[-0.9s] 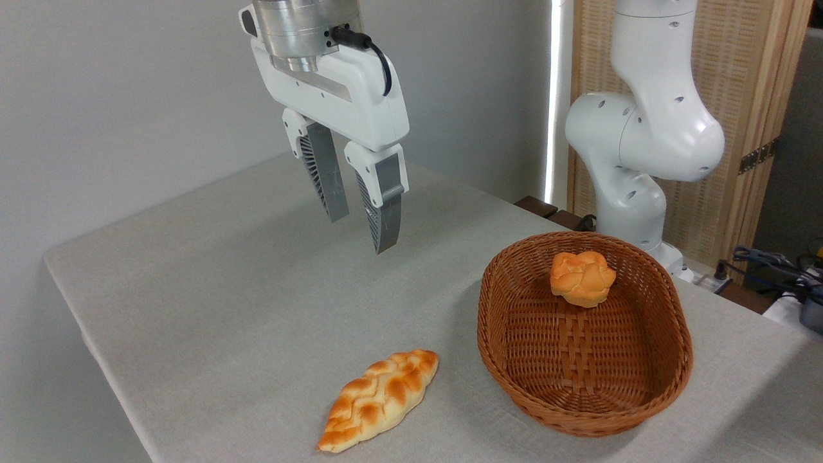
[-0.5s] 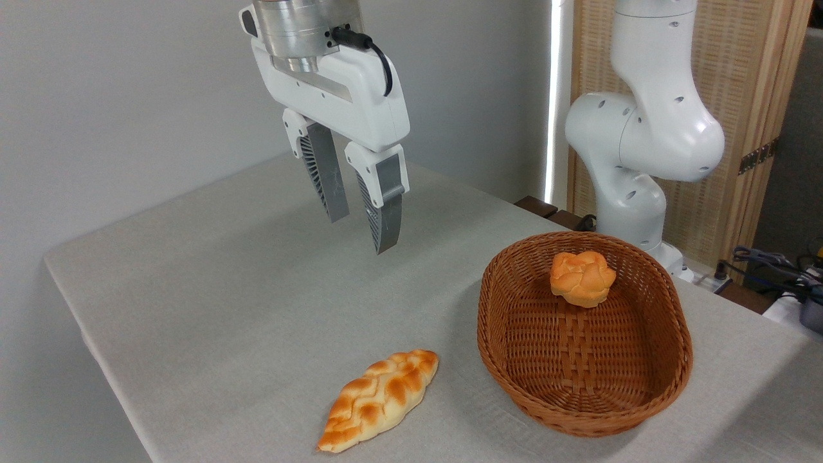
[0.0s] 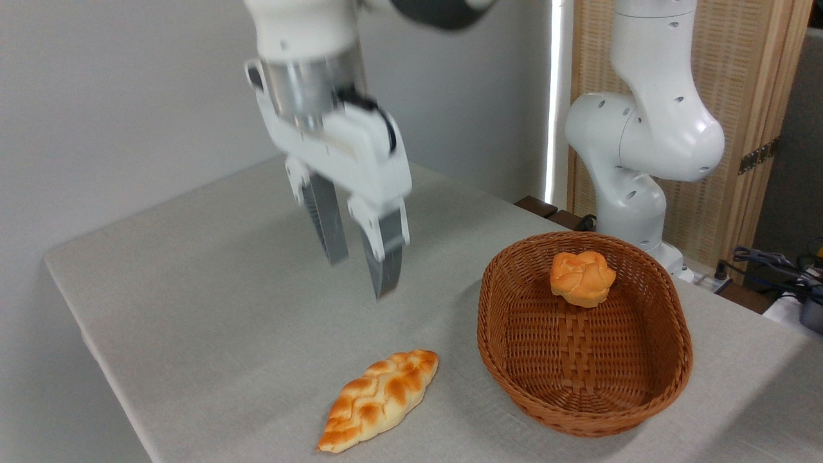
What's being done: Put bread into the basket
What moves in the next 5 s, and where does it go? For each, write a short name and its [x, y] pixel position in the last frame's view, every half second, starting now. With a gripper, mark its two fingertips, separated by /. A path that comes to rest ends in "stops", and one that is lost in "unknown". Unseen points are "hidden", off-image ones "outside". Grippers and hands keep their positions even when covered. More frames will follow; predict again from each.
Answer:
long braided bread loaf: [379, 400] [379, 400] [379, 400] [379, 400] [379, 401] [379, 402] [397, 333] [503, 258] [544, 295] [552, 318] [550, 322]
white gripper with grey fingers: [338, 261]/[385, 296] [347, 343]/[392, 382] [363, 354]/[408, 392] [374, 368]/[417, 402] [380, 376]/[418, 406] [384, 379]/[416, 404] [402, 309]/[428, 331] [508, 234]/[531, 255] [549, 273]/[574, 293] [561, 287]/[599, 318] [485, 249]/[526, 283]

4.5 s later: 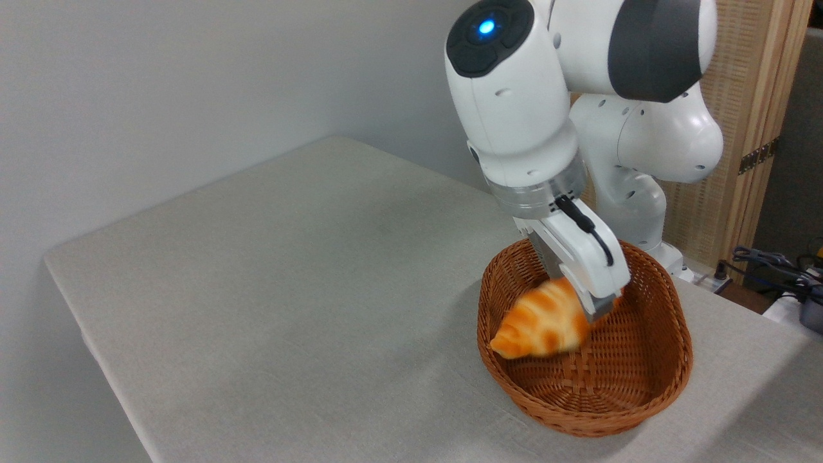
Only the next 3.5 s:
white gripper with grey fingers: [561, 287]/[599, 318] [485, 249]/[526, 283] [410, 211]/[453, 249] [356, 203]/[401, 240] [324, 212]/[370, 247] [320, 212]/[366, 245] [316, 212]/[362, 244] [312, 212]/[359, 243]

